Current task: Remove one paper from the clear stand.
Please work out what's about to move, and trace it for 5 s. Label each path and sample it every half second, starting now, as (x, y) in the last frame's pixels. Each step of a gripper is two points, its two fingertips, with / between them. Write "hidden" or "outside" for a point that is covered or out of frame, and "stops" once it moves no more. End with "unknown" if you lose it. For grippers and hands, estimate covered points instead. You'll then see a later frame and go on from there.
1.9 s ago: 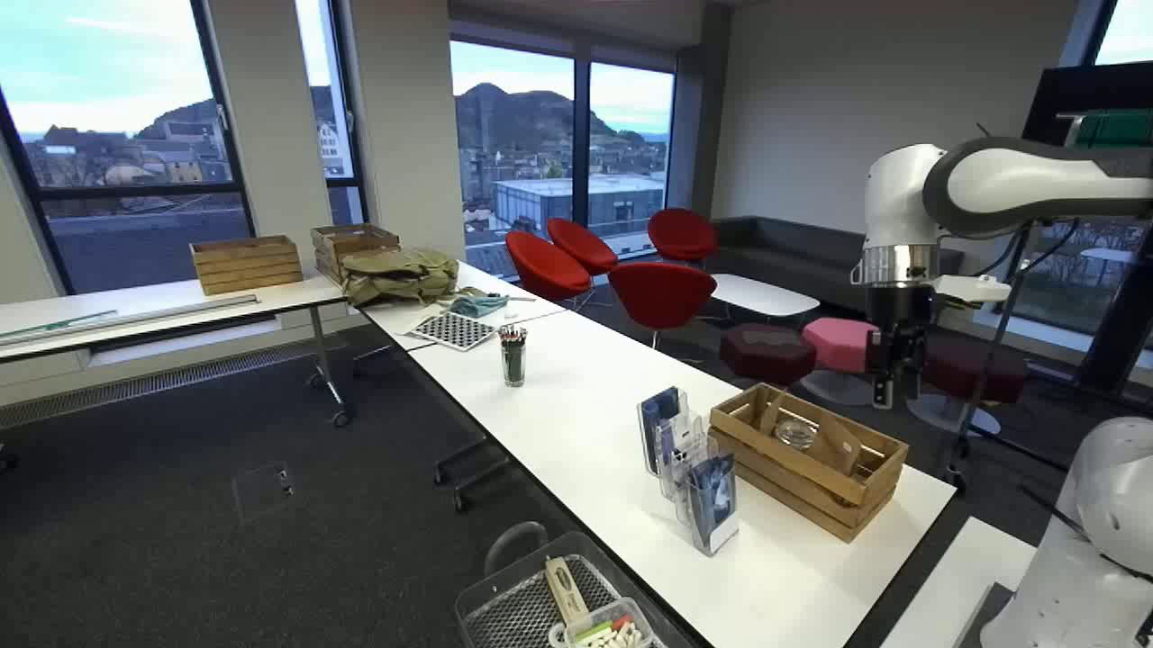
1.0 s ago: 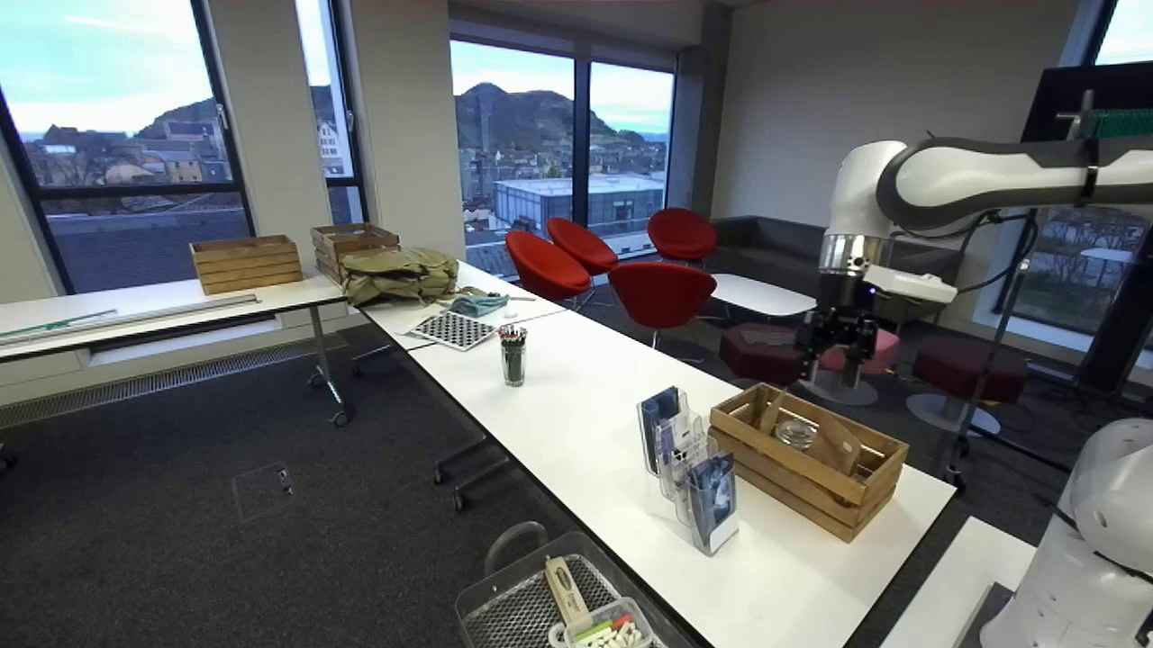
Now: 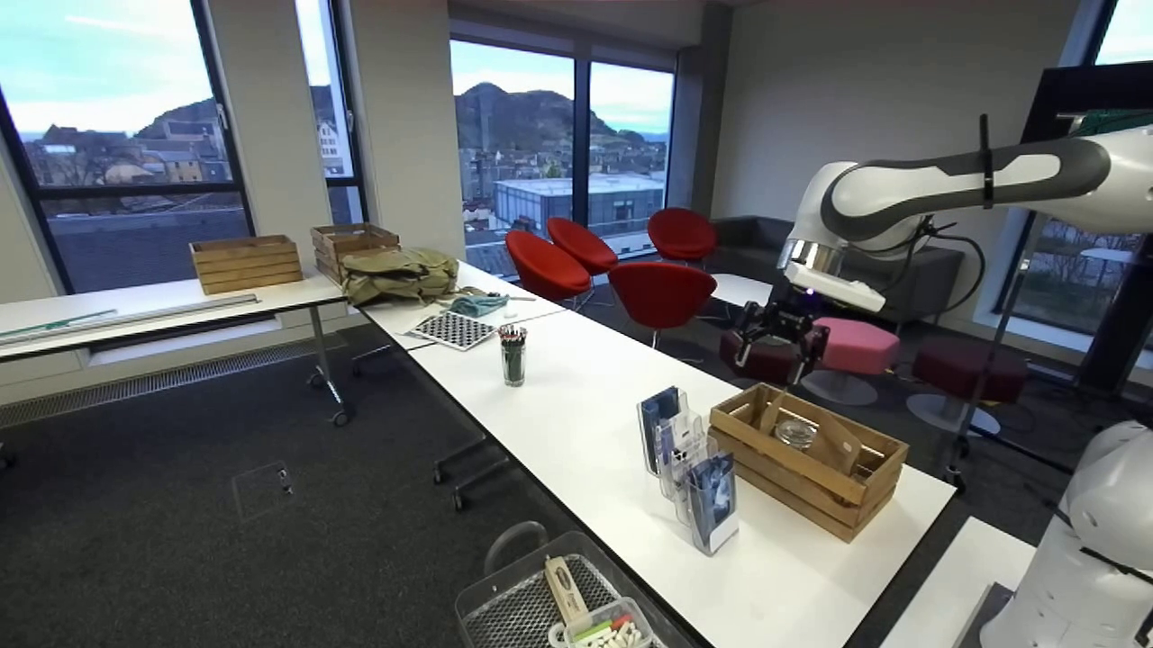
gripper: (787, 381)/(740, 366) (783, 400)/(734, 384) (778, 405)/(734, 389) (778, 403)/(735, 387) (783, 413)/(739, 400) (767, 422)/(736, 414) (754, 416)/(722, 409) (726, 418)/(697, 414) (716, 424)/(688, 419) (715, 426)/(687, 421) (703, 431)/(675, 425)

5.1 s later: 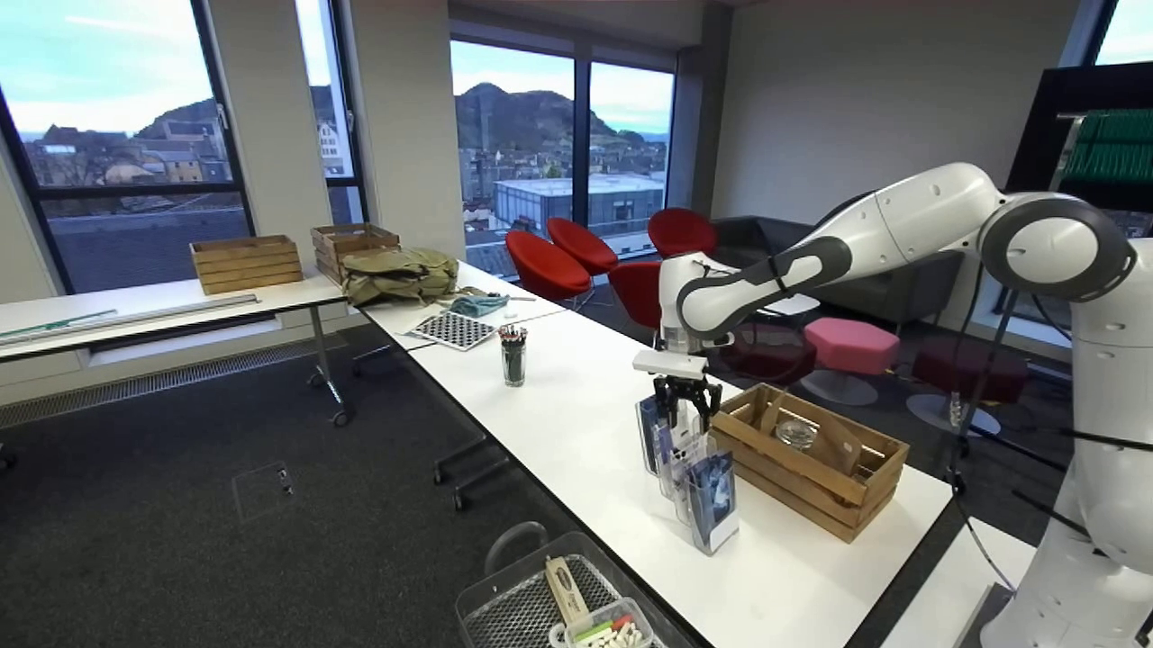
white printed leaflet: (694, 459) (692, 461) (692, 461) (692, 461) (692, 461) (695, 455) (697, 437) (700, 422) (704, 411) (728, 413) (769, 451)
gripper: (702, 432)/(674, 425) (699, 439)/(671, 432) (705, 446)/(677, 439) (694, 444)/(685, 441) (691, 443)/(690, 443) (694, 436)/(693, 436) (698, 412)/(698, 412) (697, 391)/(697, 391) (700, 371)/(700, 371) (727, 373)/(726, 373) (761, 398)/(761, 398)

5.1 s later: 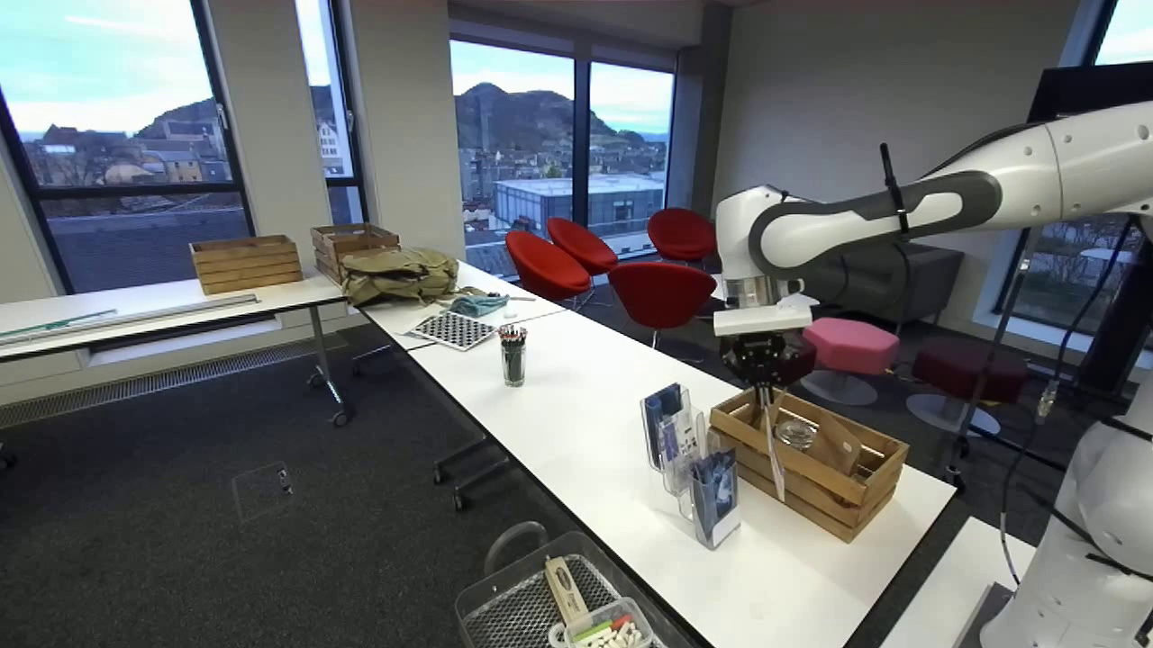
white printed leaflet: (775, 457) (788, 494) (770, 502) (766, 498) (772, 493) (778, 494) (772, 504) (759, 518) (754, 522) (753, 524) (756, 533)
gripper: (764, 405)/(763, 405) (768, 454)/(767, 455) (747, 466)/(747, 466) (731, 456)/(731, 456) (741, 462)/(741, 463) (752, 465)/(752, 466) (741, 471)/(740, 471) (734, 479)/(734, 479) (728, 476)/(728, 476) (727, 476)/(727, 476) (739, 479)/(739, 480)

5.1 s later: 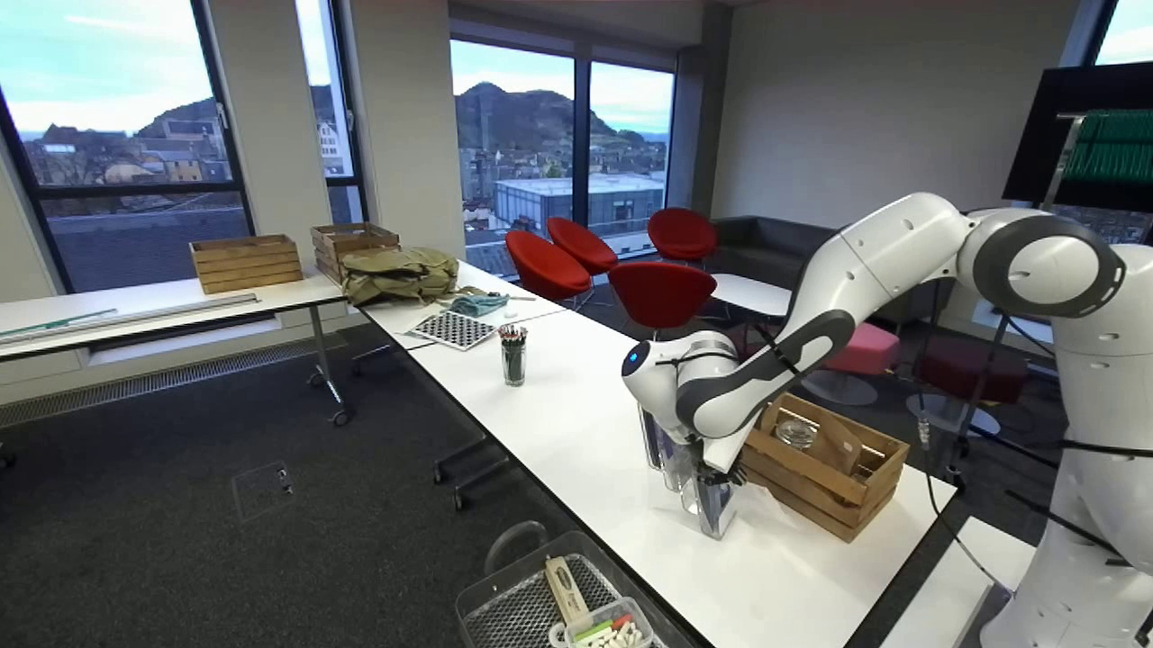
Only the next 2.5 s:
white printed leaflet: (757, 535) (755, 543) (754, 552) stops
gripper: (740, 480)/(740, 480) (748, 480)/(747, 482) (757, 469)/(741, 492) (756, 469)/(722, 496) (752, 428)/(708, 437) (749, 395)/(704, 390)

